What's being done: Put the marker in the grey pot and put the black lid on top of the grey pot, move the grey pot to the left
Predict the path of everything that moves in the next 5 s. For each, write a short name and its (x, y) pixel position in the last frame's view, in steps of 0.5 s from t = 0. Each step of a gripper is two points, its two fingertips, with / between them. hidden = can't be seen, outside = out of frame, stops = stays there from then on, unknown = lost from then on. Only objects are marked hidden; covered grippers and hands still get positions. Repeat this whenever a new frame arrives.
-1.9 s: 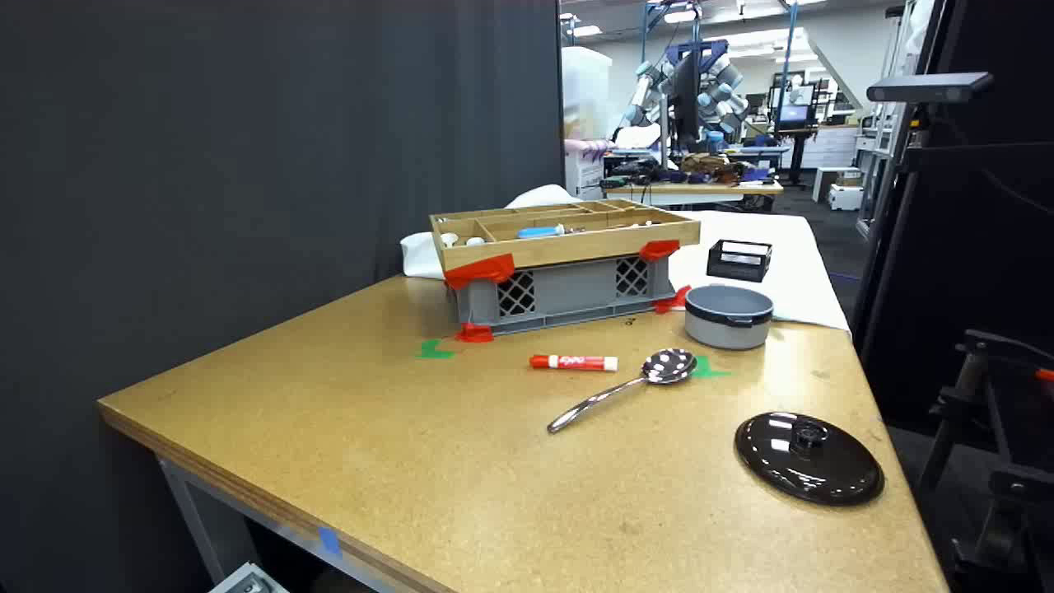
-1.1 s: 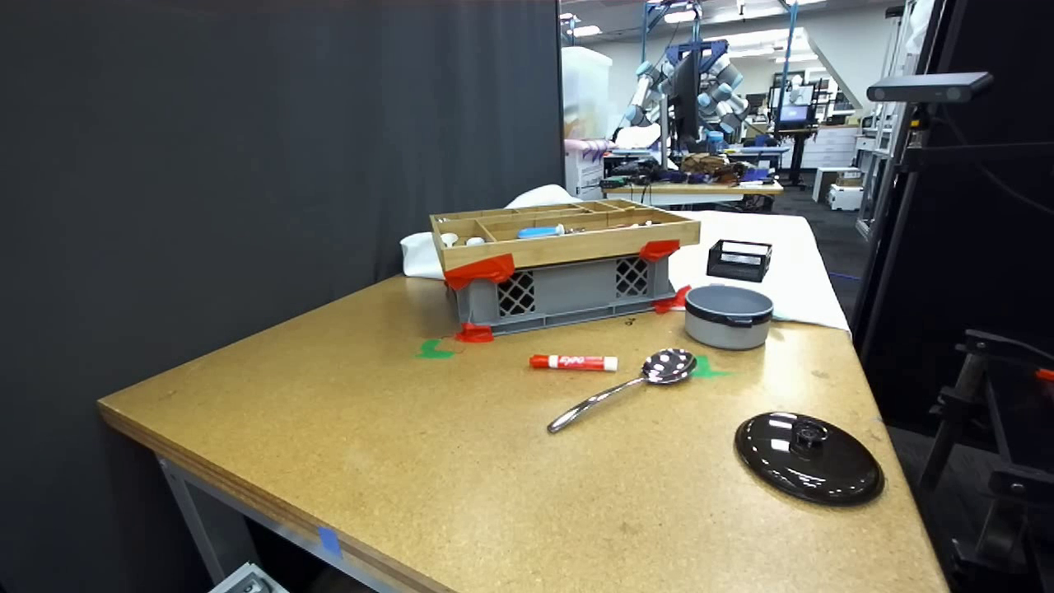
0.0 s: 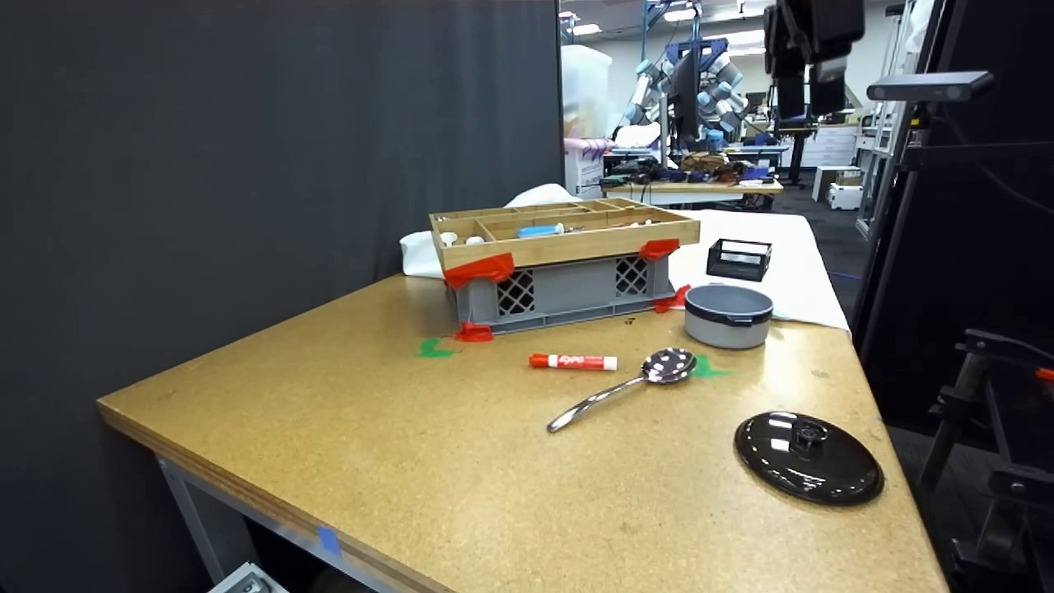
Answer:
red and white marker: (573, 362) (573, 362) (573, 362) (573, 362) (573, 362) (573, 362) (573, 362) (573, 363) (572, 366) (580, 362) (621, 328)
gripper: (789, 117)/(824, 115) (760, 163)/(815, 168) (702, 170)/(752, 178) (677, 182)/(719, 190) (645, 244)/(674, 258) (581, 312)/(589, 339) (571, 323)/(561, 354) (583, 347)/(571, 381) (577, 359)/(568, 384) (568, 373)/(565, 380) (581, 367)/(579, 374)

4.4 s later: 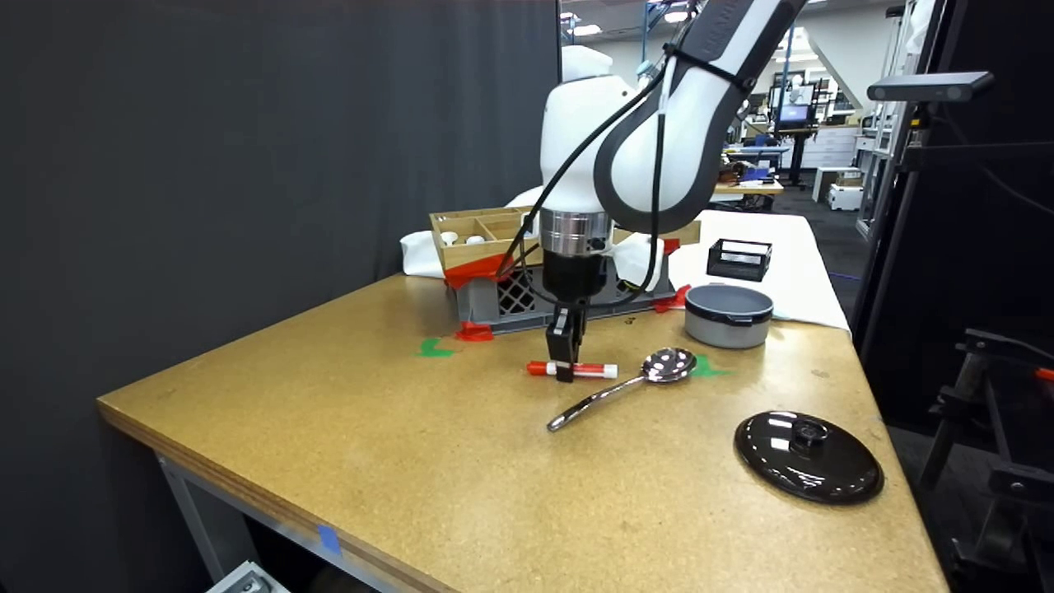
red and white marker: (571, 369) (612, 335) (653, 300) (694, 268) (731, 259) (762, 274) (749, 287) (735, 301) (733, 307) stops
gripper: (569, 370)/(565, 381) (574, 375)/(572, 381) (626, 310)/(624, 315) (682, 270)/(679, 272) (726, 260)/(723, 262) (758, 278)/(755, 280) (731, 293)/(728, 295) (728, 307)/(724, 309) (728, 302)/(717, 308) (714, 282)/(702, 291) (743, 283)/(749, 297)

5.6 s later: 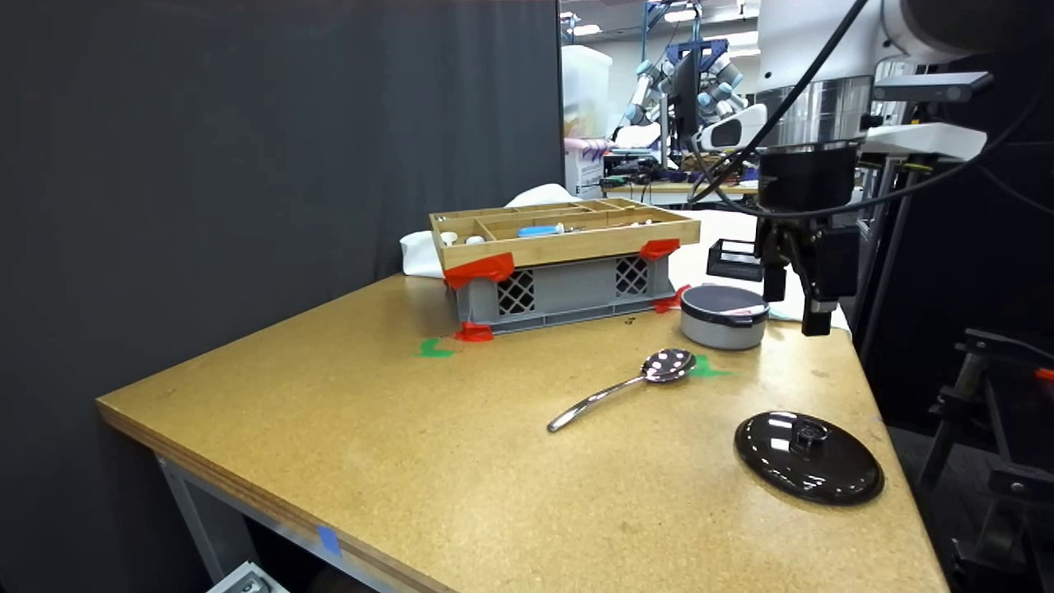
black lid: (809, 456) (809, 456) (809, 456) (809, 456) (809, 456) (809, 456) (810, 461) (795, 454) (785, 405) (772, 329) (759, 272)
gripper: (772, 302)/(814, 333) (773, 302)/(814, 333) (802, 323)/(854, 359) (781, 347)/(840, 388) (795, 397)/(866, 446) (782, 405)/(850, 456) (788, 420)/(831, 454) (788, 428)/(812, 447) (783, 385)/(802, 401) (771, 310)/(784, 322) (766, 245)/(771, 253)

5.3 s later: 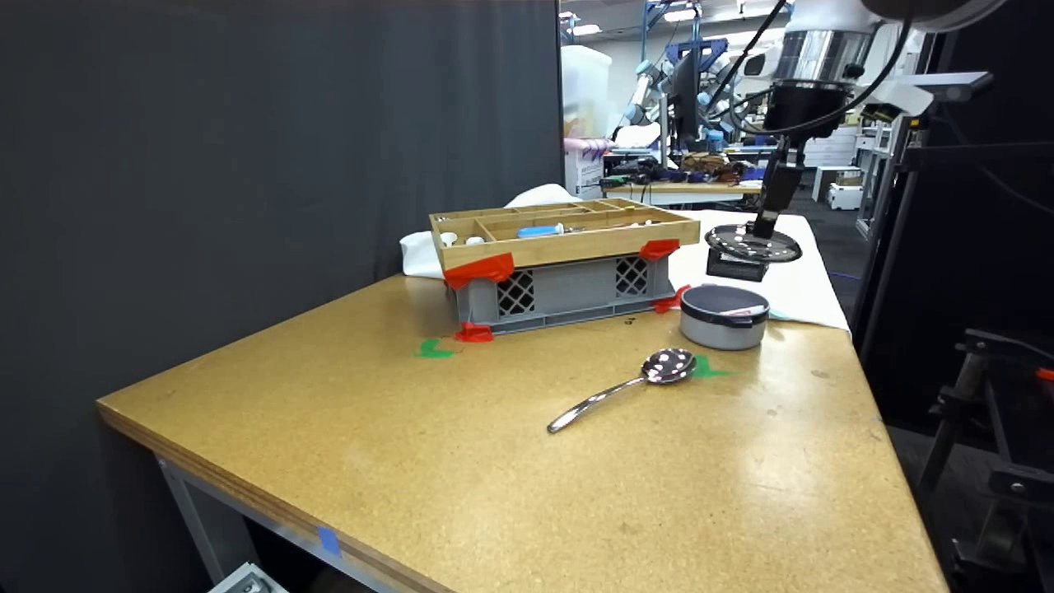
black lid: (753, 242) (740, 267) (729, 289) (723, 298) stops
gripper: (761, 230)/(762, 236) (748, 256)/(748, 261) (738, 275)/(736, 281) (729, 286)/(727, 291) (727, 286)/(725, 291) (729, 286)/(727, 292) (732, 283)/(729, 295) (751, 268)/(750, 285) (781, 246)/(790, 259) (789, 244)/(813, 262) (794, 250)/(832, 273)

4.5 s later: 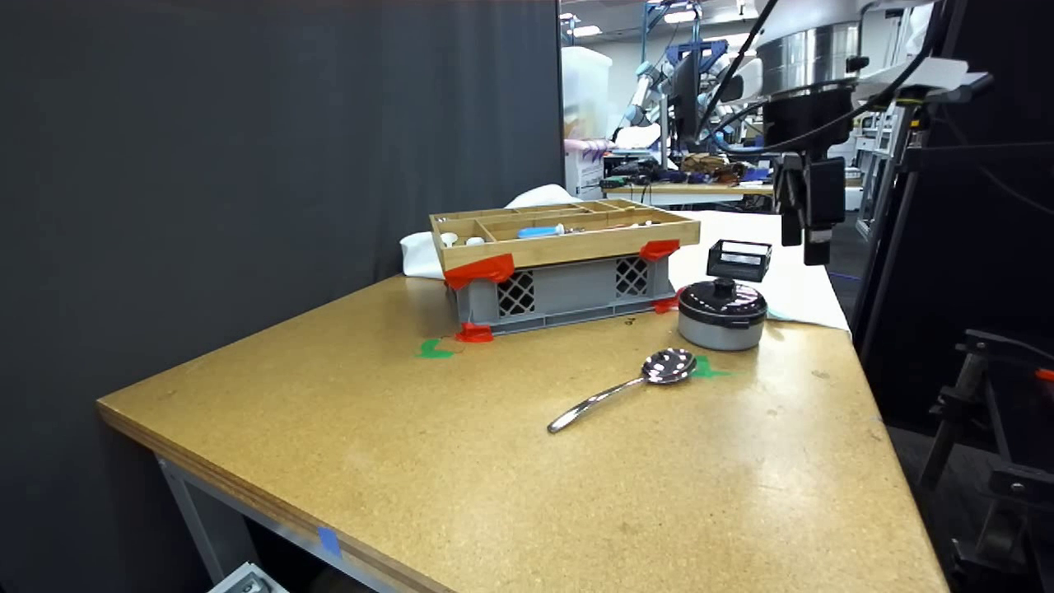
black lid: (723, 300) (723, 300) (723, 300) (723, 300) (723, 300) (723, 300) (723, 300) (723, 300) (720, 301) (704, 307) (678, 316)
grey pot: (721, 320) (721, 320) (721, 320) (721, 320) (721, 320) (721, 320) (721, 320) (721, 320) (719, 322) (703, 329) (676, 338)
metal serving spoon: (629, 384) (629, 384) (629, 384) (629, 384) (629, 384) (629, 384) (629, 384) (629, 384) (629, 384) (624, 387) (608, 398)
gripper: (789, 245)/(815, 263) (794, 249)/(832, 273) (808, 243)/(847, 265) (813, 245)/(859, 265) (791, 225)/(837, 245) (768, 232)/(821, 250) (755, 248)/(790, 261) (744, 276)/(752, 279) (743, 299)/(744, 299) (734, 314)/(735, 314) (712, 321)/(713, 321)

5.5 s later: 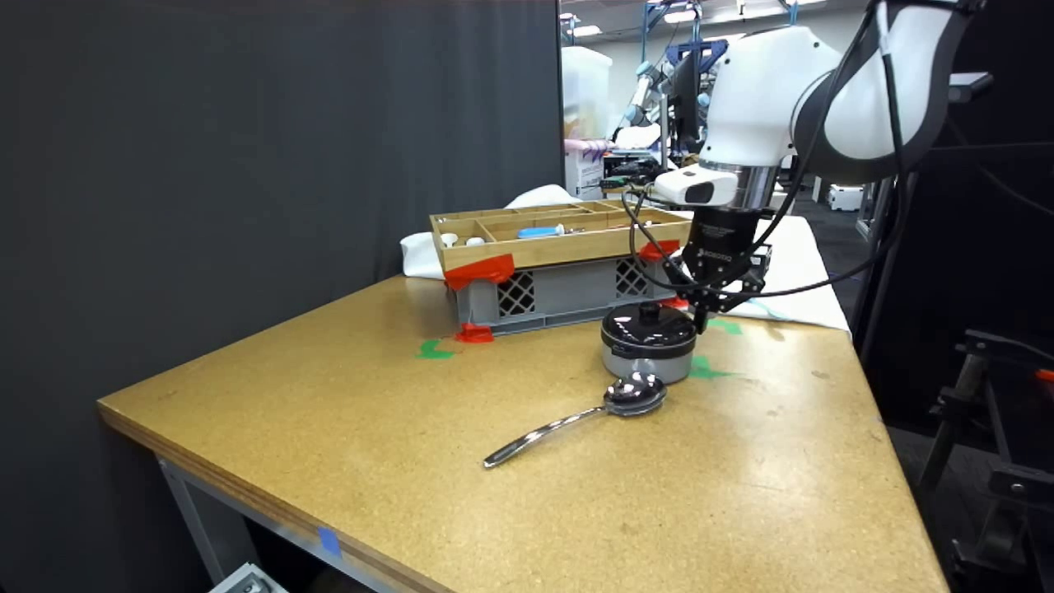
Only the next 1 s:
gripper: (697, 330)/(697, 330) (720, 314)/(721, 314) (743, 251)/(756, 254)

